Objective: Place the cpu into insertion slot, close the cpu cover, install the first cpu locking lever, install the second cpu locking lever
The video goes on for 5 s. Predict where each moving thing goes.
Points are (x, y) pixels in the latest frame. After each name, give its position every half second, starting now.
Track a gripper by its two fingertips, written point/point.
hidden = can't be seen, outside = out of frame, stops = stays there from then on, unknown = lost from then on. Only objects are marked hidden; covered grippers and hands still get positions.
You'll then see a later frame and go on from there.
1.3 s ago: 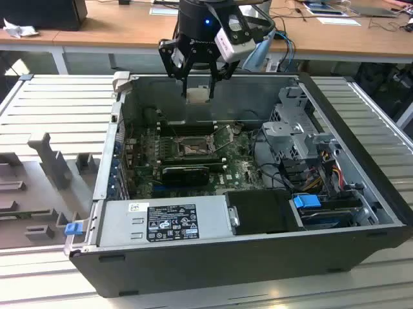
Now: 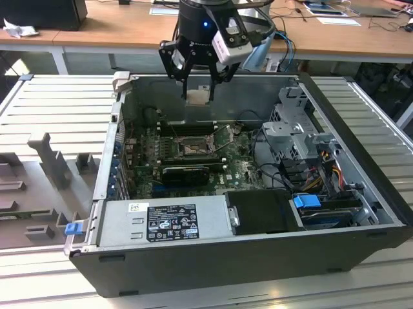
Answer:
gripper: (209, 99)/(186, 98) (209, 101)/(187, 99) (210, 103)/(188, 99) (210, 104)/(188, 99) (210, 105)/(189, 100) (210, 106)/(189, 100) stops

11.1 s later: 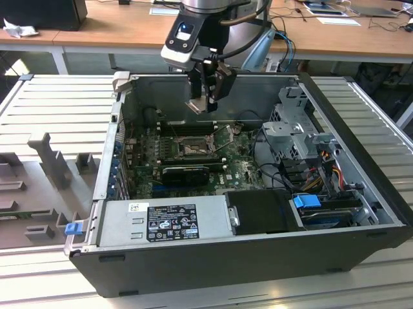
silver square CPU: (199, 104) (199, 104) (199, 104) (200, 105) (200, 105) (201, 107) (201, 111) (201, 115) (201, 119) (201, 125) (200, 128)
gripper: (210, 111)/(197, 99) (210, 111)/(197, 99) (209, 112)/(198, 99) (209, 112)/(198, 99) (209, 112)/(199, 100) (208, 114)/(200, 101) (207, 119)/(202, 106) (206, 124)/(202, 110) (205, 128)/(202, 114) (204, 132)/(201, 118) (204, 136)/(201, 122)

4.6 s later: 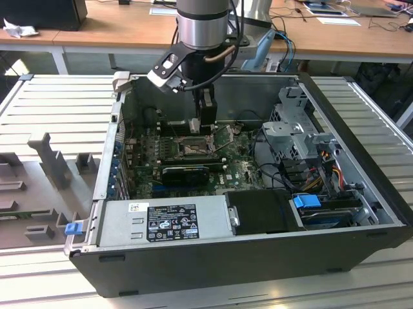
silver square CPU: (201, 126) (200, 128) (200, 131) (198, 134) (197, 137) (196, 138) (196, 139) (195, 140) (195, 141) stops
gripper: (204, 133)/(201, 119) (204, 137)/(201, 123) (204, 140)/(201, 126) (202, 143)/(200, 130) (201, 144)/(198, 131) (198, 147)/(195, 134) (197, 148)/(195, 135) (197, 148)/(195, 135) stops

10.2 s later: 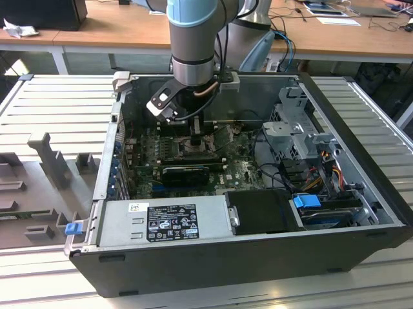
gripper: (196, 145)/(196, 144) (196, 144)/(196, 144) (196, 143)/(196, 143) (199, 142)/(199, 142) (200, 142)/(200, 142) (201, 138)/(201, 138) (203, 138)/(203, 138) (205, 138)/(205, 138) (206, 137)/(206, 137) (208, 134)/(208, 134) (211, 132)/(211, 131)

